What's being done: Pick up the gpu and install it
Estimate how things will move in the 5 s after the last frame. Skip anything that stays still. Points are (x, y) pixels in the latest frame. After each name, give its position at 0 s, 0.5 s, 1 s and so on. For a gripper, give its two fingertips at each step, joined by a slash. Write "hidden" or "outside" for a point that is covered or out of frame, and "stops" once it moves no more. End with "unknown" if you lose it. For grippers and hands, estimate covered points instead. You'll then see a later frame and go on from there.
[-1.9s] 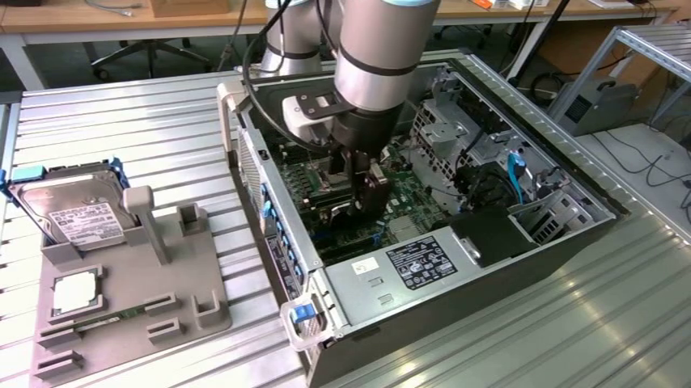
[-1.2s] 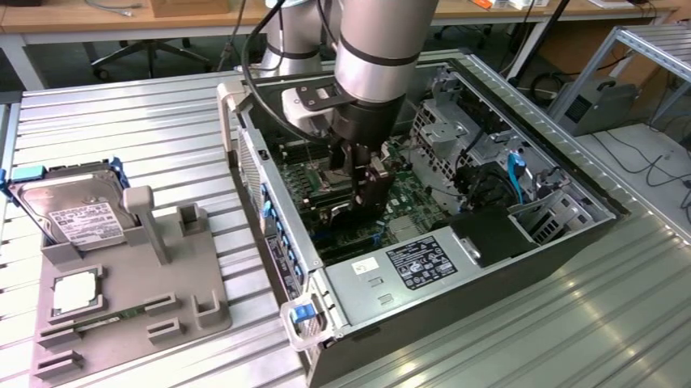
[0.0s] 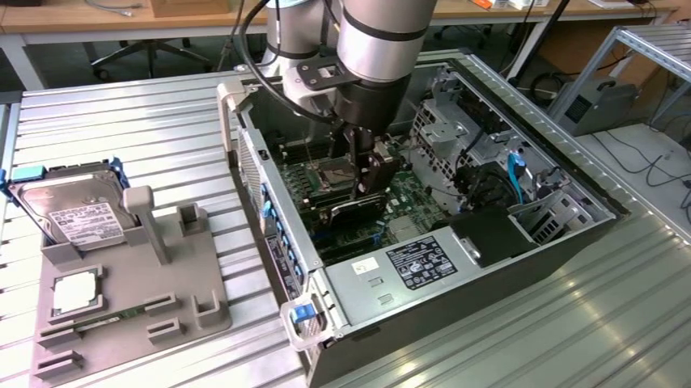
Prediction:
gripper: (338, 156)/(358, 192) (338, 156)/(358, 192) (338, 156)/(358, 192) (340, 163)/(354, 188) (344, 170)/(350, 183) (347, 176)/(347, 177) (347, 176)/(347, 177) (346, 182)/(346, 182) (345, 186)/(345, 186) (344, 189)/(344, 189) (343, 197)/(343, 198)

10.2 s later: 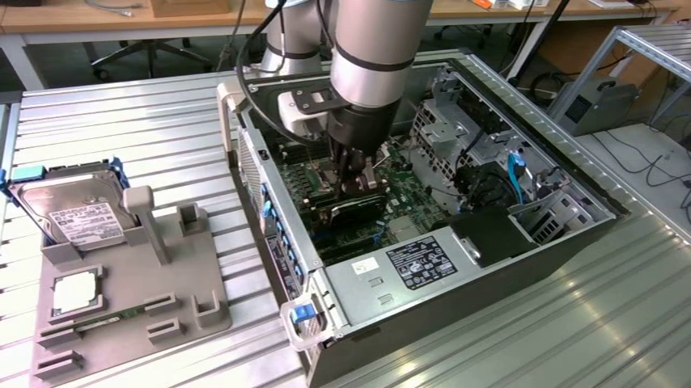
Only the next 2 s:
gripper: (343, 190)/(343, 191) (345, 184)/(345, 184) (347, 178)/(347, 178) stops

